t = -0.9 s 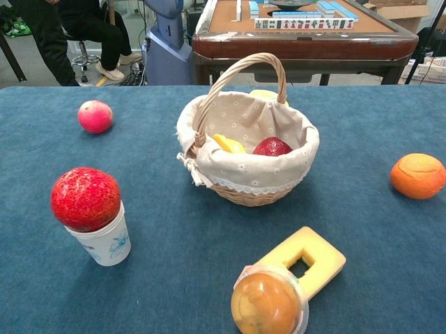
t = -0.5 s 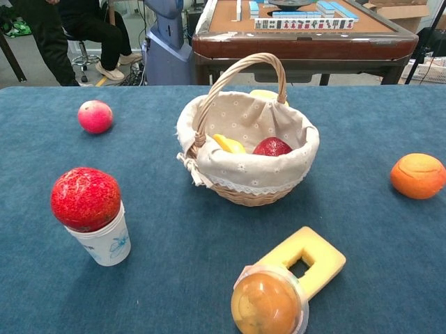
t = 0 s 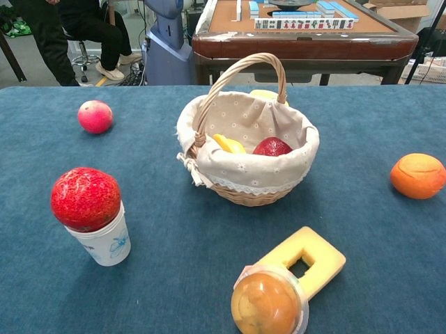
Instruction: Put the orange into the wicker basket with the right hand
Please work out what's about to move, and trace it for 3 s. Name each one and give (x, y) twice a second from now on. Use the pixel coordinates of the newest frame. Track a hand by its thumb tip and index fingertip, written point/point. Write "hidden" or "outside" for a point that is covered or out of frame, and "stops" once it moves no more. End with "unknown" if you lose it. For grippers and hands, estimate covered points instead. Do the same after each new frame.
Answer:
orange: (418, 176) (418, 176) (418, 176) (397, 155) (339, 109) (270, 136) (237, 159)
right robot hand: outside (445, 170)/(432, 109) (438, 198)/(398, 139) (410, 175)/(379, 132) (351, 131)/(322, 84) (307, 129)/(282, 71) (392, 125)/(361, 59)

